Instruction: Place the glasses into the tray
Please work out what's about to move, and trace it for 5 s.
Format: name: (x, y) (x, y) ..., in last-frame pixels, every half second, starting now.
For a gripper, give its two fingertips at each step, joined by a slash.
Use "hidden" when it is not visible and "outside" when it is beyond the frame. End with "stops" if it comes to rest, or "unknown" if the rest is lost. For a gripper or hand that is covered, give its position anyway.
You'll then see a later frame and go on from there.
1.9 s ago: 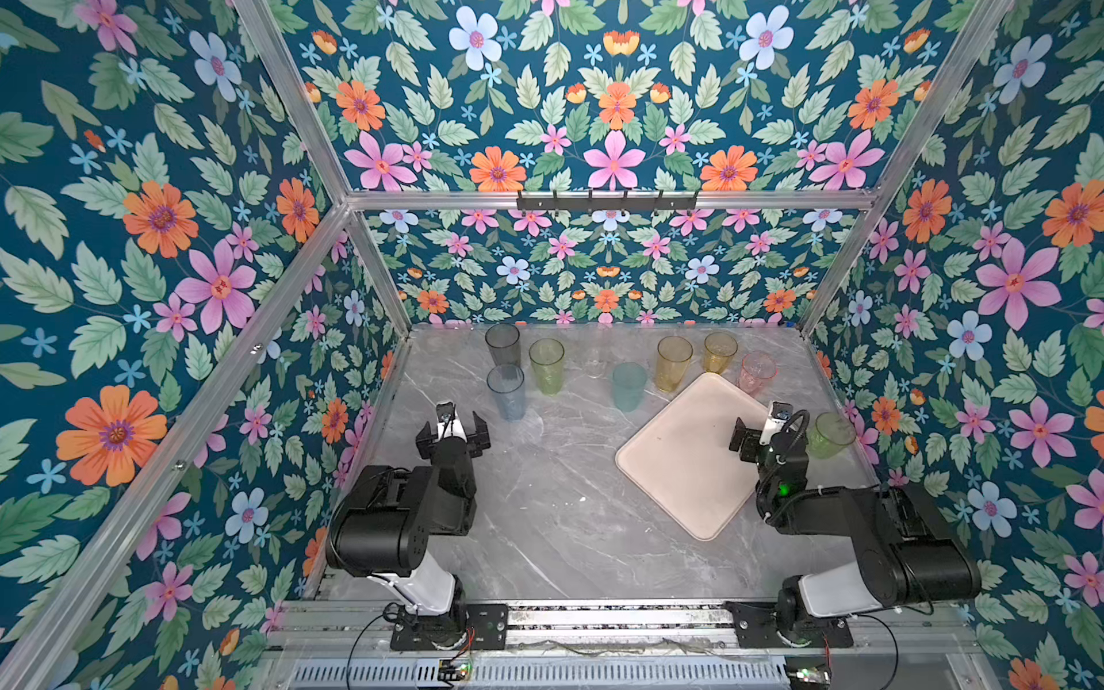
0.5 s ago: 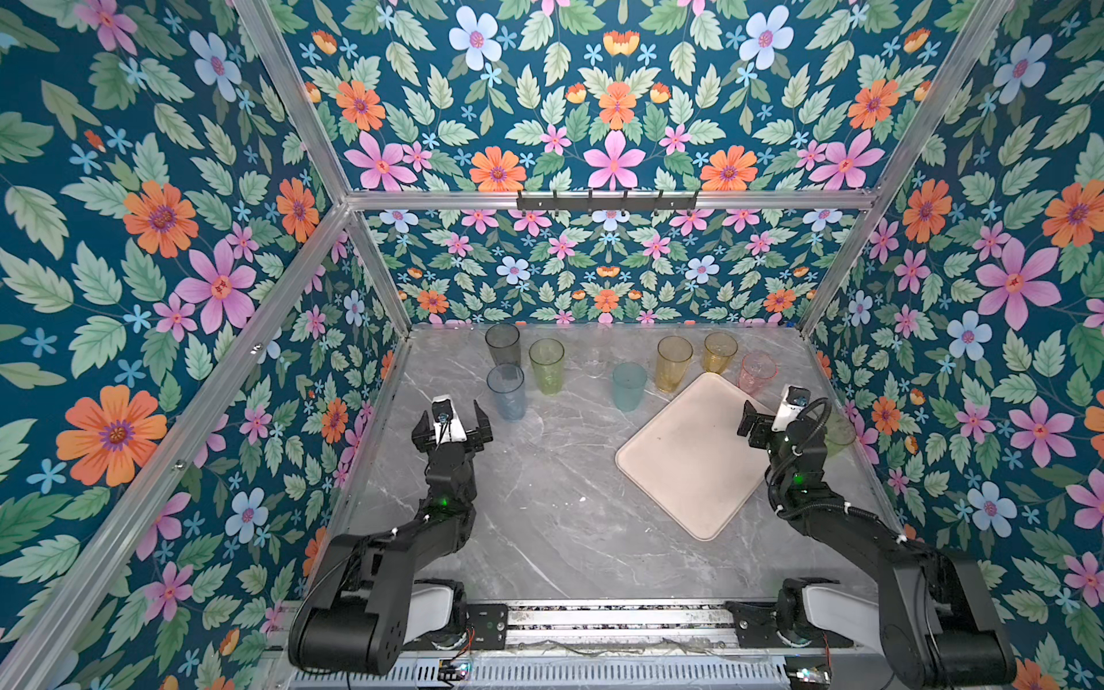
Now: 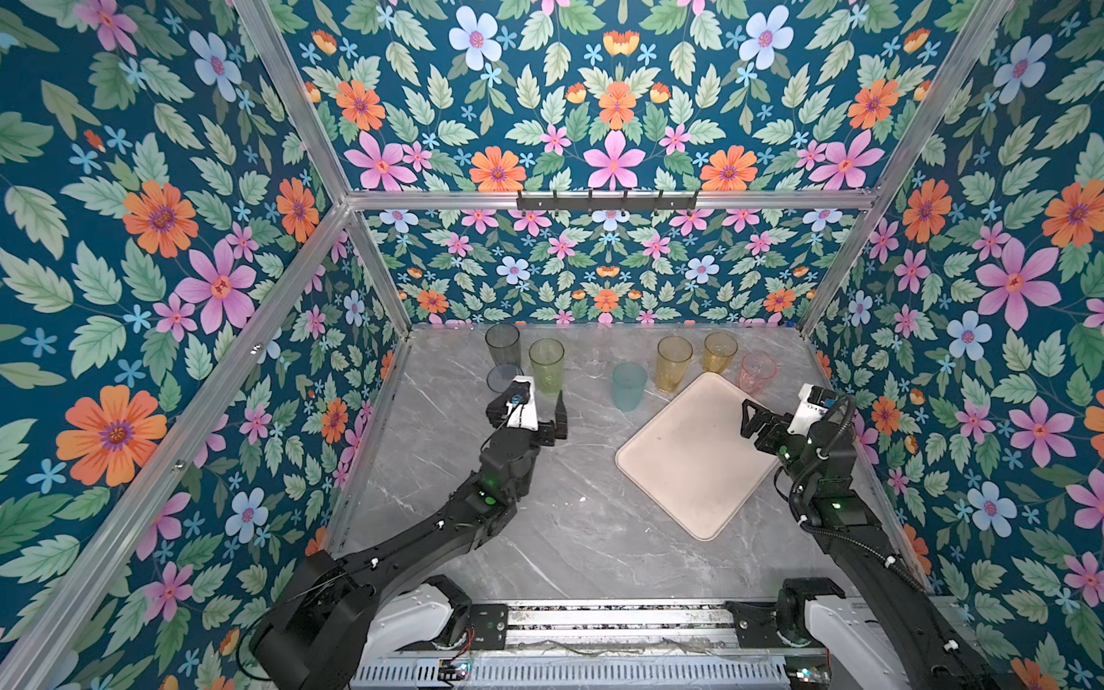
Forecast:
beige rectangular tray: (702, 454) (702, 454) (702, 454) (702, 454) (702, 454) (701, 454) (698, 455) (685, 457) (668, 460) (651, 474) (634, 490)
left gripper: (511, 390)/(561, 393) (562, 409)/(616, 411) (619, 438)/(650, 459) (640, 468)/(664, 486) (648, 481)/(667, 495) (648, 486)/(662, 496) (640, 489)/(649, 496) (622, 488)/(628, 493) (595, 479)/(602, 484) (569, 474)/(576, 476) (551, 475)/(558, 477)
right gripper: (745, 402)/(787, 421) (723, 405)/(762, 423) (705, 409)/(741, 423) (705, 412)/(739, 424) (705, 412)/(734, 423) (703, 412)/(726, 424) (702, 412)/(717, 429) stops

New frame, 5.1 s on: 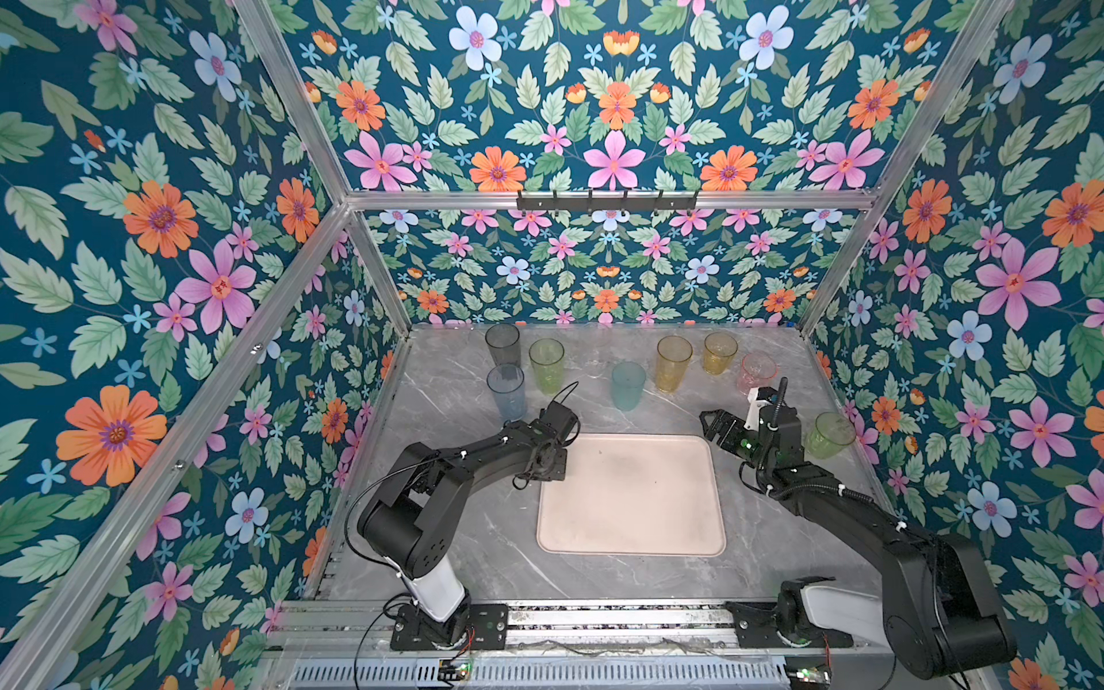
left gripper: (547, 476)/(554, 478) (535, 480)/(542, 481) (528, 482)/(536, 484) (520, 474)/(535, 476) (506, 449)/(524, 450) (482, 404)/(502, 402) (473, 370)/(493, 367) (474, 342)/(493, 340) (480, 339)/(499, 337) stops

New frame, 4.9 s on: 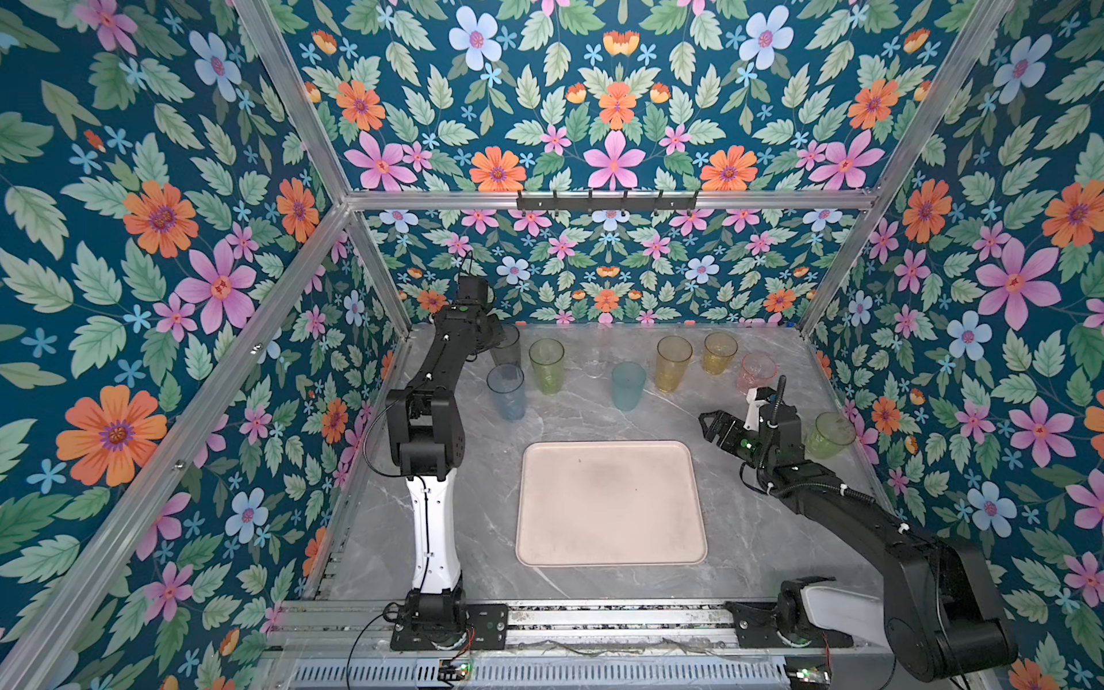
dark gray glass: (504, 348) (504, 345) (497, 340) (482, 336) (489, 344) (510, 374) (537, 417) (552, 443) (549, 443) stops
left gripper: (486, 340)/(500, 338) (488, 340)/(497, 338) (481, 335)/(490, 333) (464, 330)/(473, 329) (466, 341)/(475, 339) (487, 371)/(496, 369) (517, 411)/(526, 410) (534, 435)/(543, 435) stops

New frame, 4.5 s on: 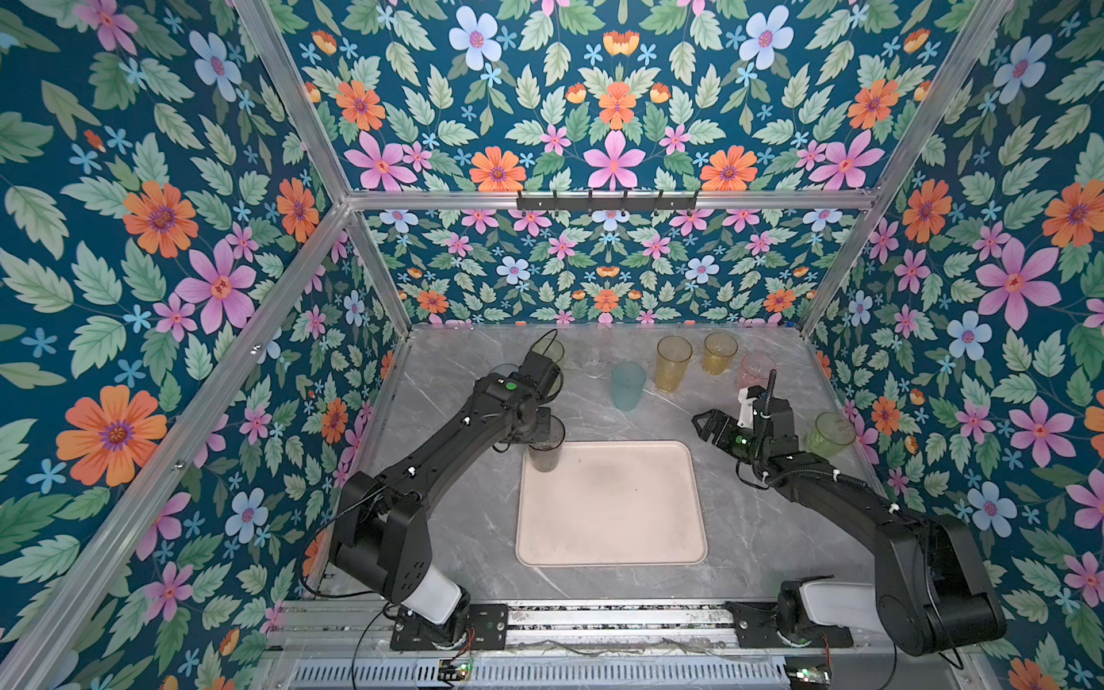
left gripper: (531, 435)/(540, 435) (528, 432)/(541, 433) (526, 429)/(543, 430) (520, 413)/(540, 414) (504, 393)/(525, 392) (481, 385)/(502, 383) (486, 385)/(507, 383) (488, 386)/(507, 385) (490, 387)/(505, 385) (492, 388)/(503, 386) (486, 393)/(495, 392)

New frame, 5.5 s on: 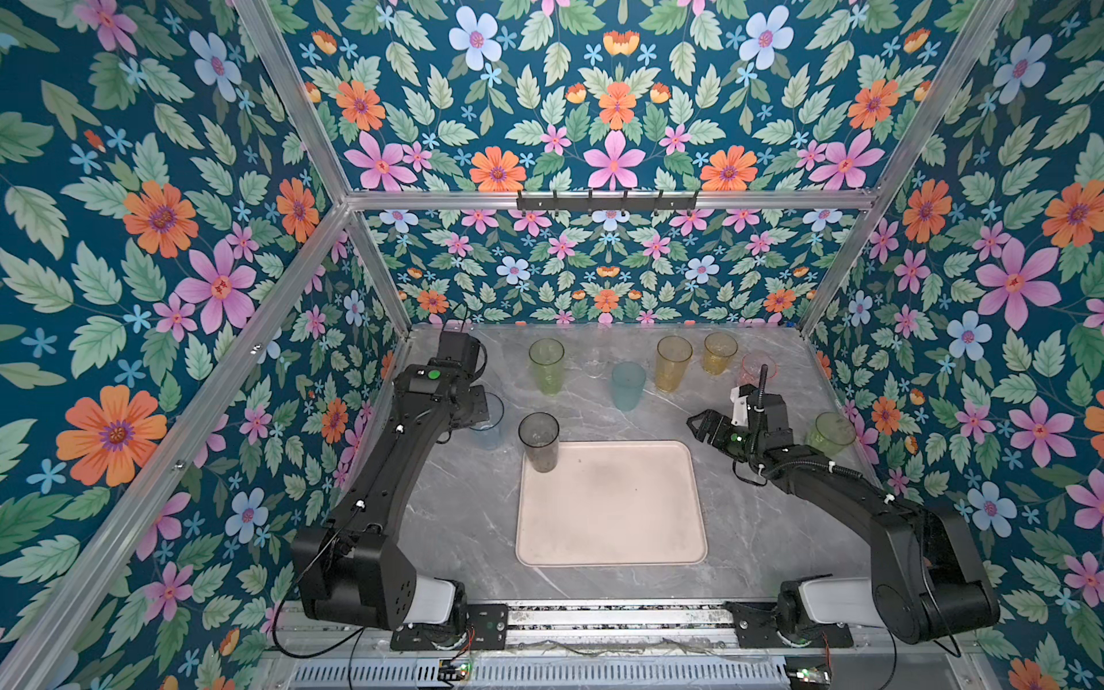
blue glass: (486, 421) (488, 443) (508, 469) (527, 488) (534, 488) (538, 485) stops
left gripper: (471, 417)/(480, 416) (471, 440)/(480, 438) (489, 464)/(498, 464) (508, 484)/(517, 484) (515, 483)/(524, 483) (520, 480)/(529, 480) (522, 480)/(531, 480) (524, 477)/(533, 477) (523, 476)/(535, 476) (518, 475)/(536, 475) (516, 455)/(536, 455)

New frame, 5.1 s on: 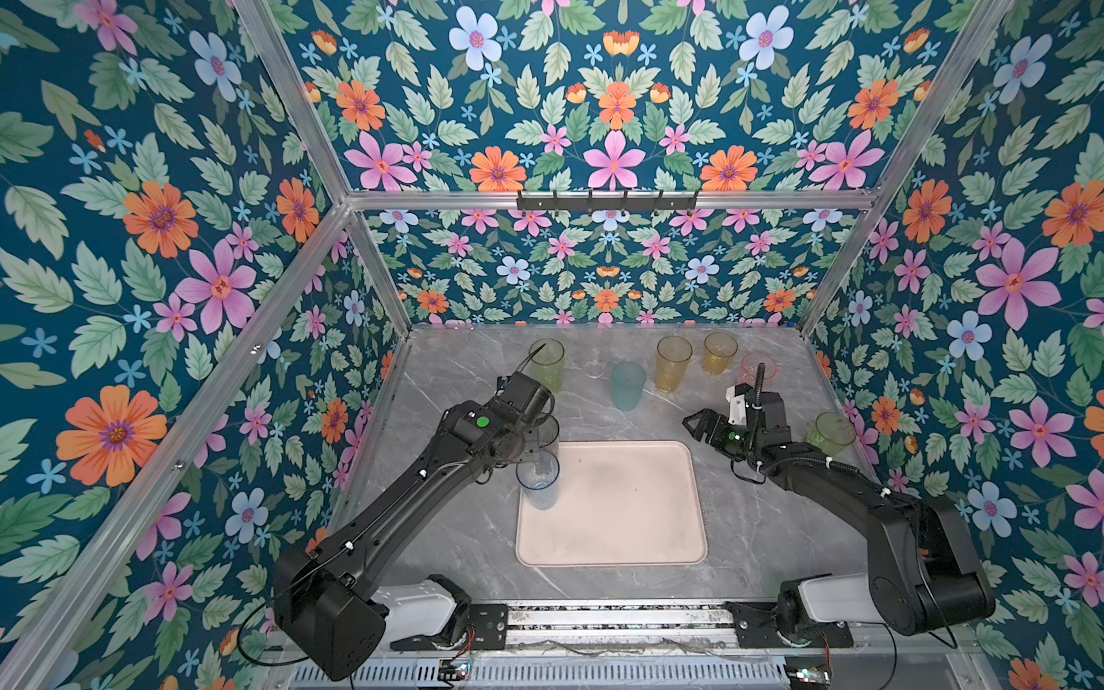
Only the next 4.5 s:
left gripper: (516, 452)/(536, 452) (511, 411)/(531, 407) (506, 378)/(526, 373) (517, 360)/(536, 355) (523, 359)/(542, 354) (524, 361)/(543, 355) (533, 361)/(542, 359) (533, 359)/(542, 357) stops

